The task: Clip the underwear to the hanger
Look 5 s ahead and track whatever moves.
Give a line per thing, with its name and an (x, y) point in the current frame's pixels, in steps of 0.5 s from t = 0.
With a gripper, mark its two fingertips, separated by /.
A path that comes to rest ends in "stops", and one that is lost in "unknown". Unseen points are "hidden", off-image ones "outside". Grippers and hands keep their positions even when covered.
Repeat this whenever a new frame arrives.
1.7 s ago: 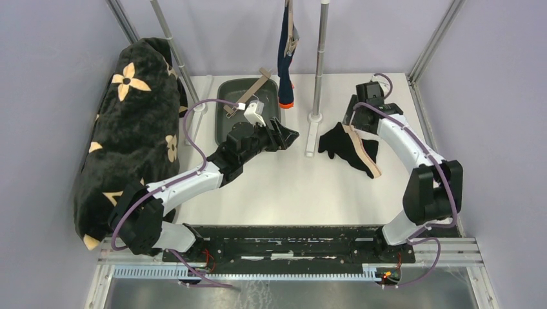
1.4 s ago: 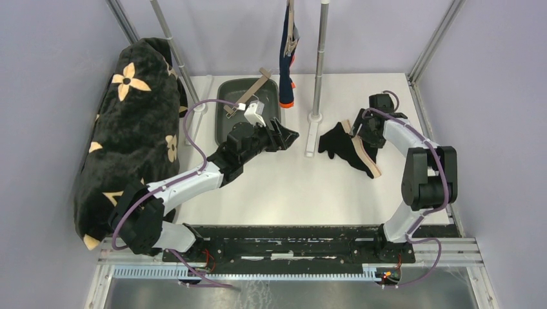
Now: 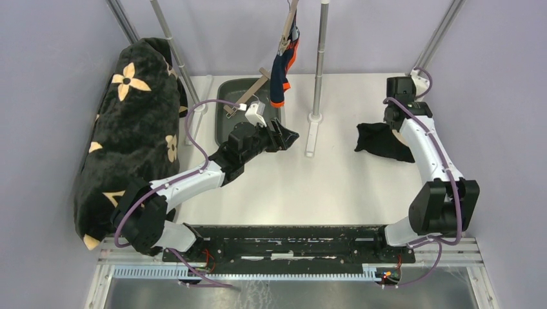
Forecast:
black underwear with beige waistband: (386, 142) (371, 152) (358, 160) (358, 160) (361, 158) (361, 153) (345, 163) (344, 163) (339, 163) stops
robot's left gripper: (284, 135)/(297, 134) (283, 136)/(297, 135) (283, 136)/(297, 135) (284, 136)/(297, 135) (284, 137)/(297, 136) (271, 122)/(286, 122) (243, 102)/(262, 99) (240, 114)/(259, 112) (240, 118)/(258, 116) (241, 123)/(259, 121) (244, 126)/(261, 124)
robot's right gripper: (398, 122)/(398, 122) (339, 132)/(352, 132) (361, 145)/(381, 152) (366, 154)/(380, 162) (379, 151)/(379, 151) (370, 135)/(370, 135) (324, 161)/(336, 158) (320, 160)/(325, 159) (303, 183)/(309, 181) (314, 159)/(332, 156) (326, 154)/(341, 155)

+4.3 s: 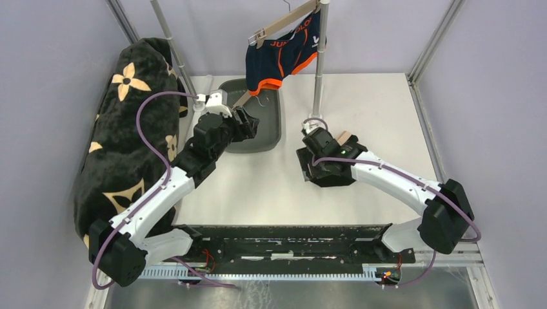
robot's right gripper: (305, 175)/(323, 169) (324, 156)/(341, 156) (332, 153)/(335, 153) (344, 169)/(344, 169) (331, 182)/(347, 182) (313, 169)/(334, 162) (315, 158)/(333, 153) (314, 166)/(331, 161) (315, 168)/(329, 165) (320, 164)/(321, 164) (318, 156)/(318, 156)

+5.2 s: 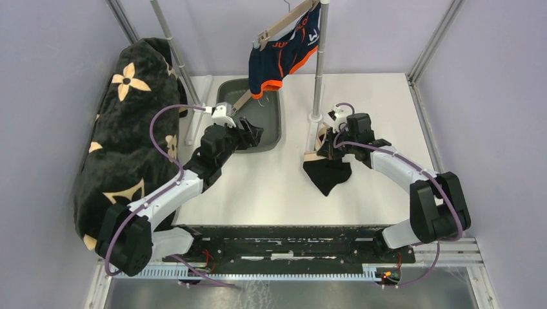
wooden clip hanger: (248, 94) (248, 94) (248, 94) (248, 94) (248, 94) (248, 94) (248, 94) (248, 96) (251, 106) (256, 120) (265, 136)
robot's left gripper: (245, 130)/(261, 128) (239, 117)/(254, 113) (236, 99)/(252, 94) (232, 97)/(249, 96) (233, 99)/(250, 101) (236, 101)/(247, 102) (238, 101)/(243, 101) (240, 99)/(246, 100) (242, 120)/(248, 122) (251, 133)/(257, 134) (266, 150)/(270, 151)

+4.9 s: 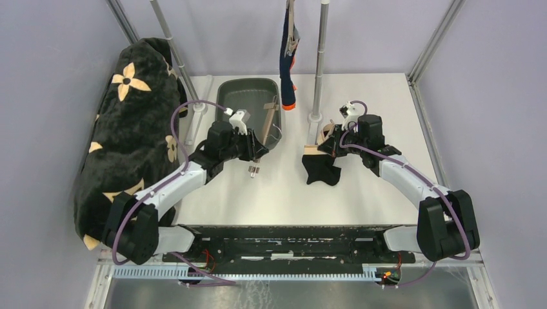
black underwear with beige waistband: (322, 158) (322, 158) (322, 158) (322, 158) (322, 158) (323, 158) (328, 160) (338, 162) (366, 159) (350, 168) (344, 167)
wooden clip hanger: (265, 136) (270, 142) (271, 154) (268, 158) (269, 161) (270, 164) (273, 164) stops
robot's left gripper: (263, 149)/(268, 150) (275, 158)/(277, 158) (277, 164)/(278, 163) (274, 167)/(276, 165) (274, 170)/(276, 168) (272, 173)/(275, 169) (271, 172)/(274, 169) (267, 168)/(269, 165) (258, 155)/(263, 153) (254, 160)/(261, 157) (254, 159)/(261, 156)
robot's right gripper: (320, 147)/(320, 147) (321, 147)/(321, 147) (321, 147)/(321, 147) (321, 146)/(321, 146) (321, 146)/(321, 146) (321, 146)/(321, 146) (321, 146)/(321, 146) (343, 152)/(343, 152) (367, 137)/(367, 137) (343, 153)/(343, 153) (330, 151)/(335, 151)

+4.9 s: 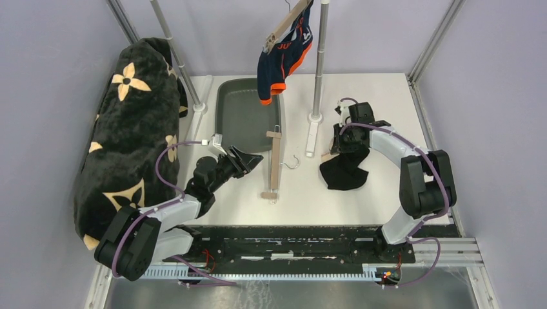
wooden clip hanger: (275, 165) (275, 165) (275, 165) (275, 165) (275, 165) (275, 165) (277, 163) (284, 159) stops
robot's left gripper: (255, 159)/(261, 156) (254, 155)/(261, 152) (253, 155)/(261, 152) (253, 161)/(262, 157) (261, 168)/(270, 164) (267, 168)/(275, 165) (268, 166)/(276, 164) (279, 164)/(288, 165) (285, 166)/(296, 169) stops
robot's right gripper: (331, 152)/(333, 152) (333, 137)/(344, 136) (293, 154)/(303, 152) (277, 154)/(287, 152) (272, 152)/(281, 151) (270, 152)/(277, 151) (271, 149)/(271, 149) (281, 142)/(281, 142) (287, 142)/(287, 142) (289, 141)/(289, 141) (287, 130)/(306, 130)

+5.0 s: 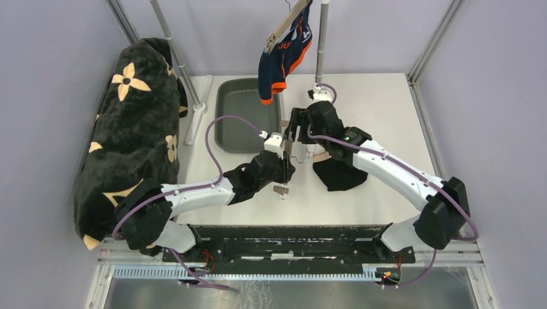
wooden clip hanger: (286, 157) (277, 155) (280, 149) (279, 149) (280, 154) (280, 152) (285, 158) (287, 156) (288, 156) (290, 153) (301, 154)
robot's right gripper: (286, 131)/(305, 131) (308, 129)/(324, 130) (300, 137)/(314, 136) (297, 144)/(313, 144) (283, 140)/(300, 139) (299, 140)/(317, 140) (296, 138)/(309, 138) (288, 137)/(298, 137) (282, 142)/(287, 143) (287, 140)/(291, 141) (297, 141)/(303, 142)

